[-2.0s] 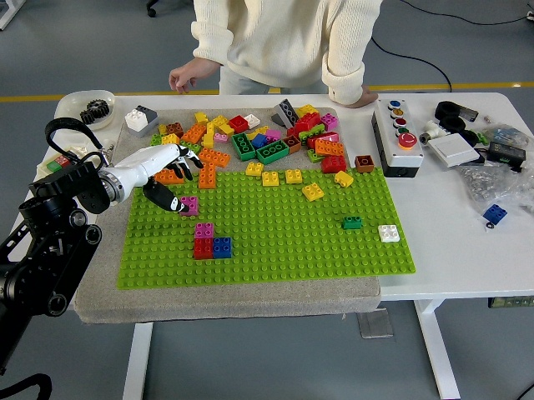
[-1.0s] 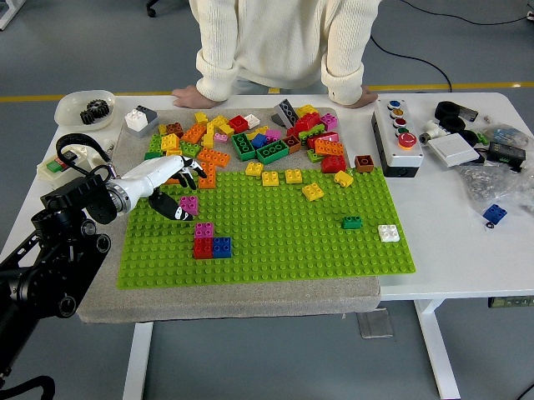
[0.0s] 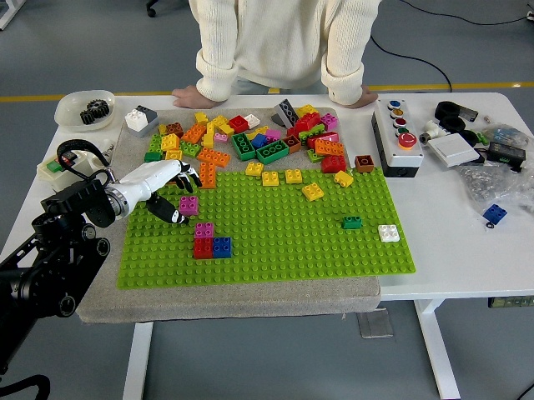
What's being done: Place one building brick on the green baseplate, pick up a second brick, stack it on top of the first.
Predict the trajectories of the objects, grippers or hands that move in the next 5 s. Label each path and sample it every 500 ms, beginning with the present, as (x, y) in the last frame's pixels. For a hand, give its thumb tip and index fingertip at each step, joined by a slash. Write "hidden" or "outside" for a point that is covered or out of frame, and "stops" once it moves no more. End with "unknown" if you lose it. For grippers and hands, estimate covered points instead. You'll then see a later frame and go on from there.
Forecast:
pink square brick: (189, 206) (189, 206) (189, 206) (189, 205) (190, 204) (191, 204) (195, 199) (206, 198) (217, 211) (220, 217) (220, 220)
white and black robot hand: (189, 221)/(191, 192) (190, 217)/(191, 191) (193, 218)/(193, 193) (195, 215)/(192, 193) (195, 214)/(192, 193) (196, 213)/(193, 193) (200, 209)/(197, 188) (211, 209)/(209, 187) (221, 223)/(220, 199) (224, 229)/(224, 206) (224, 232)/(224, 209)

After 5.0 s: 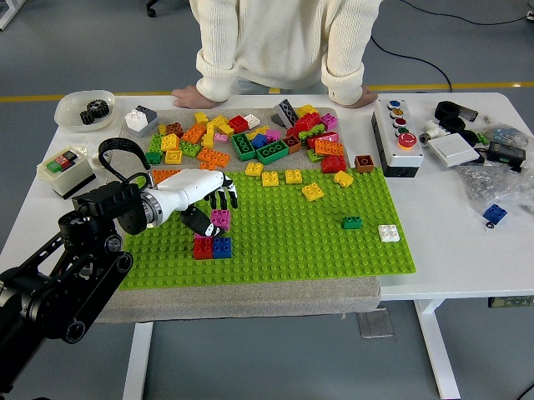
pink square brick: (220, 220) (223, 224) (222, 223) (223, 227) (230, 227) (233, 223) (234, 222) (232, 219) (207, 199) (189, 203) (187, 203)
white and black robot hand: (224, 232)/(224, 209) (227, 237)/(226, 213) (226, 235)/(225, 212) (224, 239)/(225, 216) (227, 238)/(227, 217) (226, 229)/(226, 207) (224, 220)/(224, 197) (220, 212)/(217, 188) (214, 207)/(210, 183) (208, 204)/(203, 179) (205, 202)/(201, 174)
human hand on the left: (174, 103)/(172, 93) (174, 103)/(172, 93) (174, 103)/(172, 93) (174, 103)/(172, 93) (174, 103)/(172, 93) (181, 98)/(175, 93) (200, 130)/(199, 130) (218, 220)/(244, 218) (197, 202)/(217, 198) (180, 177)/(191, 173) (184, 100)/(172, 100)

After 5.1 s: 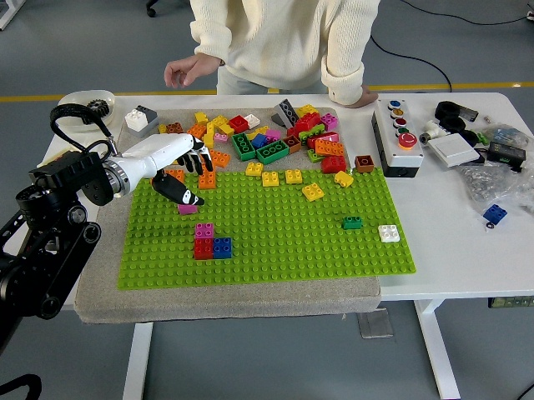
white and black robot hand: (204, 202)/(200, 173) (209, 207)/(206, 177) (194, 206)/(185, 178) (182, 207)/(169, 182) (186, 207)/(173, 184) (190, 215)/(179, 191) (191, 215)/(183, 192) (193, 216)/(185, 194) (194, 215)/(185, 194) (194, 211)/(184, 192) (194, 208)/(184, 189)
human hand on the left: (185, 84)/(169, 86) (176, 103)/(174, 93) stops

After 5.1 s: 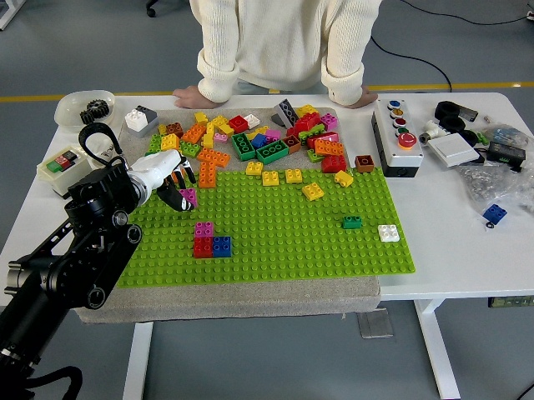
pink square brick: (188, 198) (189, 195) (194, 195) (206, 206) (218, 215) (223, 222) (223, 224) stops
white and black robot hand: (194, 207)/(184, 188) (196, 204)/(185, 185) (201, 205)/(190, 185) (211, 216)/(201, 195) (224, 226)/(214, 204) (228, 233)/(220, 211) (229, 235)/(220, 213) stops

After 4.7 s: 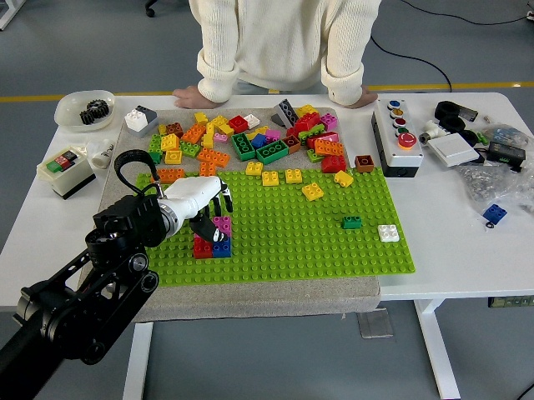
white and black robot hand: (227, 238)/(219, 217) (227, 238)/(219, 217) (227, 238)/(219, 215) (225, 237)/(218, 213) (226, 237)/(220, 214) (227, 236)/(221, 212) (228, 236)/(222, 212) (229, 229)/(223, 207) (229, 222)/(224, 199) (237, 225)/(233, 200) (253, 231)/(241, 203)

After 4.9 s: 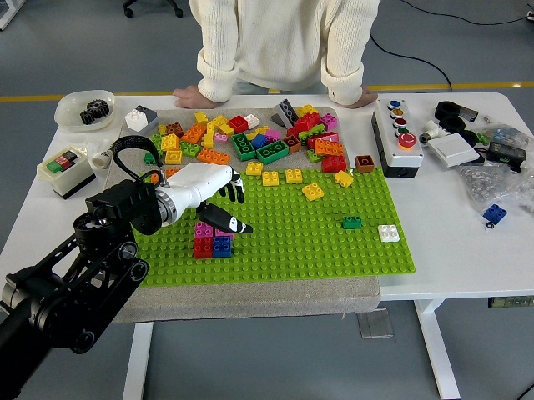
white and black robot hand: (253, 230)/(241, 202) (251, 235)/(236, 209) (247, 242)/(231, 216) (239, 249)/(224, 224) (240, 254)/(225, 229) (240, 257)/(226, 232) (236, 255)/(222, 231) (237, 250)/(221, 226) (234, 213)/(215, 187) (209, 176)/(191, 147) (182, 172)/(169, 137)
human hand on the left: (175, 103)/(173, 93) (175, 103)/(173, 93) (175, 103)/(173, 93) (175, 103)/(173, 93) (175, 103)/(173, 93) (175, 103)/(173, 93) (175, 103)/(173, 93) (177, 104)/(173, 93) outside (30, 13)/(21, 15) outside
human hand on the right: (375, 100)/(377, 94) (375, 100)/(377, 94) (375, 100)/(377, 94) (375, 100)/(377, 94) (375, 100)/(377, 94) (375, 100)/(377, 94) (375, 100)/(377, 94) (374, 100)/(377, 94) (349, 86)/(355, 89) (236, 72)/(246, 73) (111, 81)/(118, 82)

